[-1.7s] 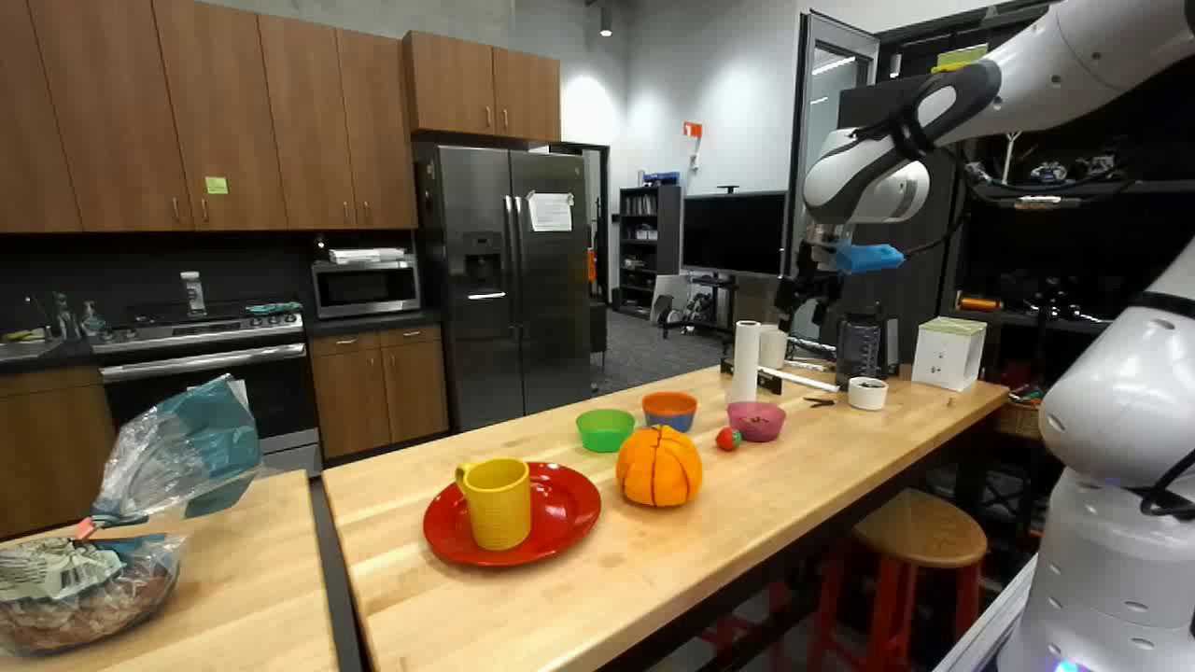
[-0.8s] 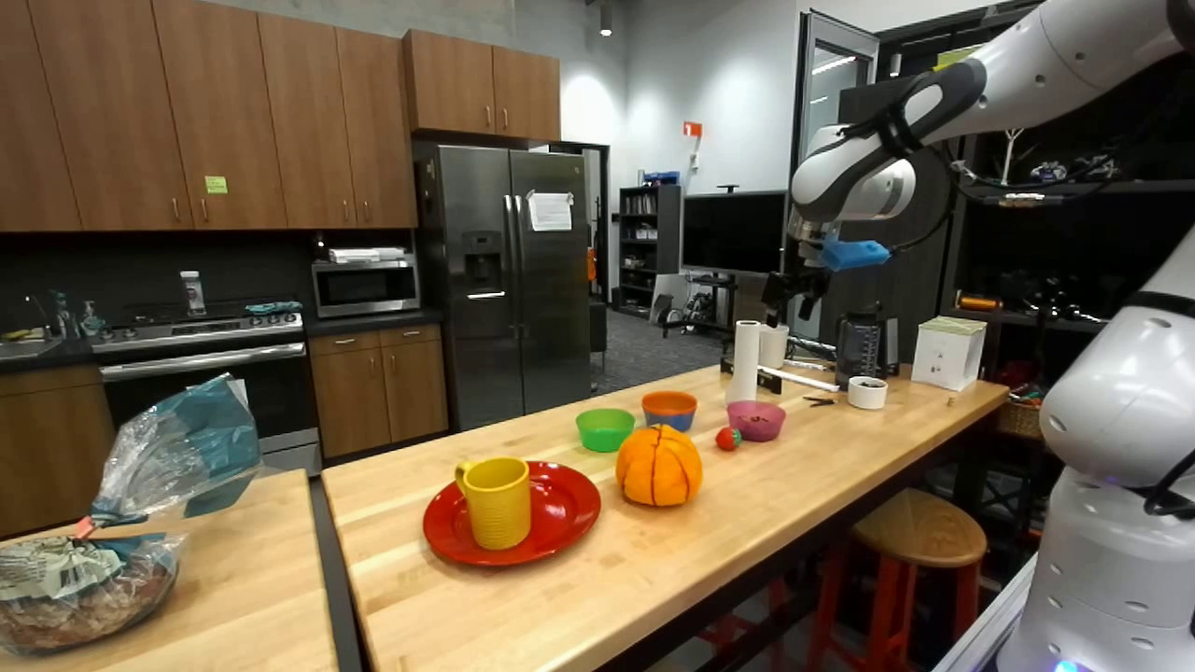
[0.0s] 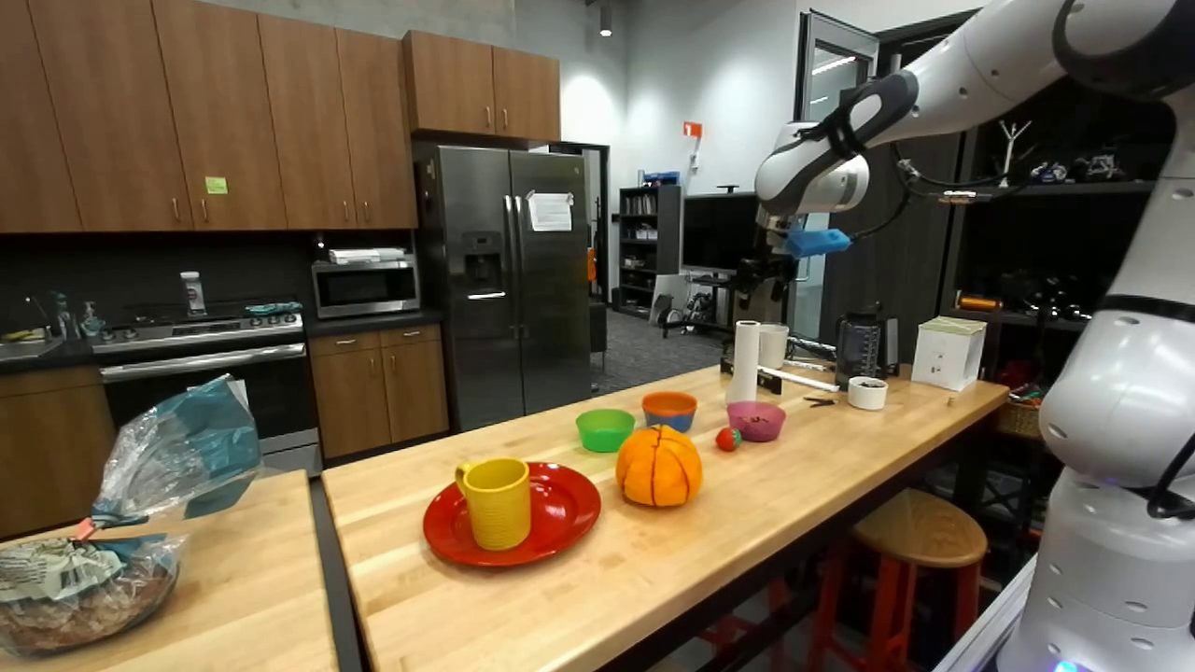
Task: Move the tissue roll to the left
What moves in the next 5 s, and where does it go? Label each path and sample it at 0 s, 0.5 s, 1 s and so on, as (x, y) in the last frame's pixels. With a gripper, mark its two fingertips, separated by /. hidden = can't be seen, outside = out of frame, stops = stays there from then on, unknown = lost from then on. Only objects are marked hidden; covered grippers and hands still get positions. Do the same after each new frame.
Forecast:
gripper: (774, 303)/(744, 310) (769, 300)/(740, 308) (769, 300)/(740, 308) (768, 305)/(738, 312) (757, 313)/(740, 317) (747, 314)/(746, 314) (748, 315)/(748, 315) (745, 323)/(745, 323) stops

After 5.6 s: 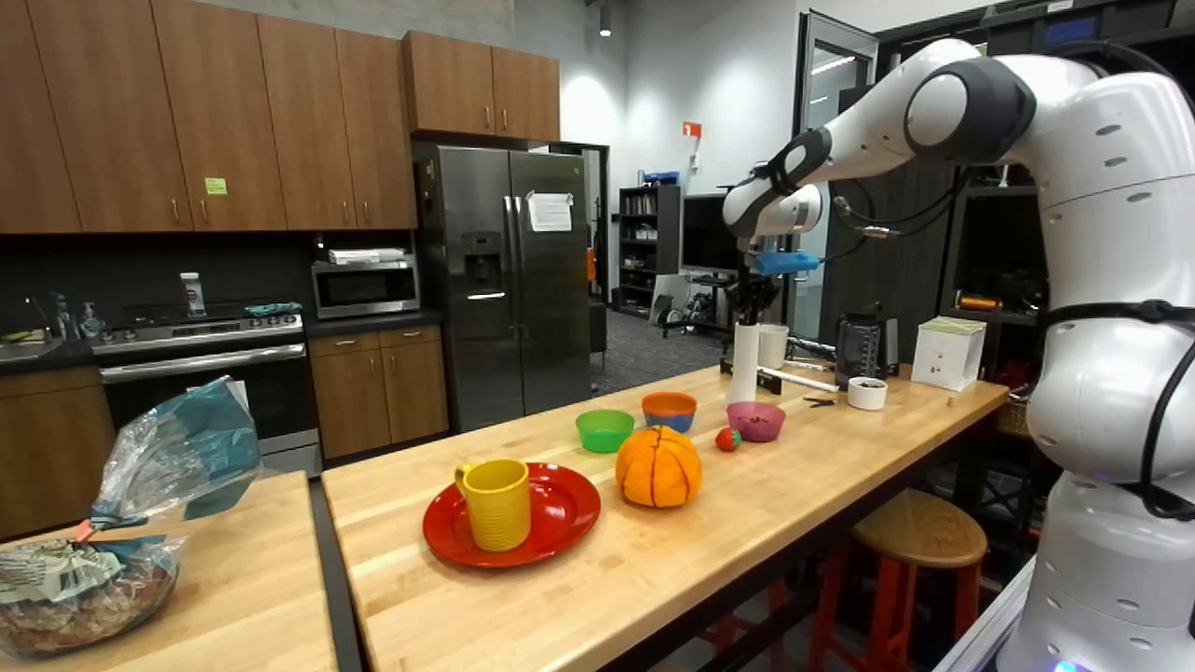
white paper towel roll: (743, 368) (726, 348) (708, 327) (677, 326) (646, 339) (615, 366) (607, 393) (605, 416) (604, 421) stops
gripper: (753, 327)/(743, 328) (744, 309)/(734, 310) (724, 285)/(714, 286) (694, 278)/(686, 280) (660, 290)/(653, 292) (625, 310)/(619, 313) (613, 338)/(608, 342) (607, 358)/(602, 363) stops

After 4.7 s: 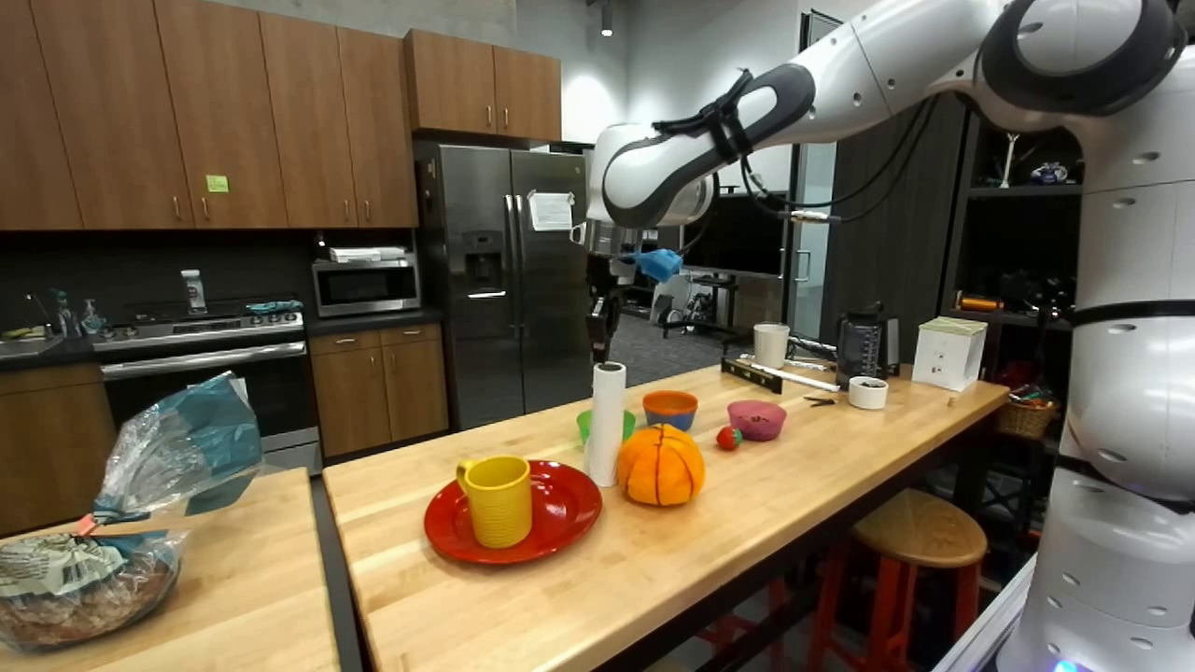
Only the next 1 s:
gripper: (601, 361)/(599, 363) (599, 356)/(598, 357) (615, 334)/(610, 338)

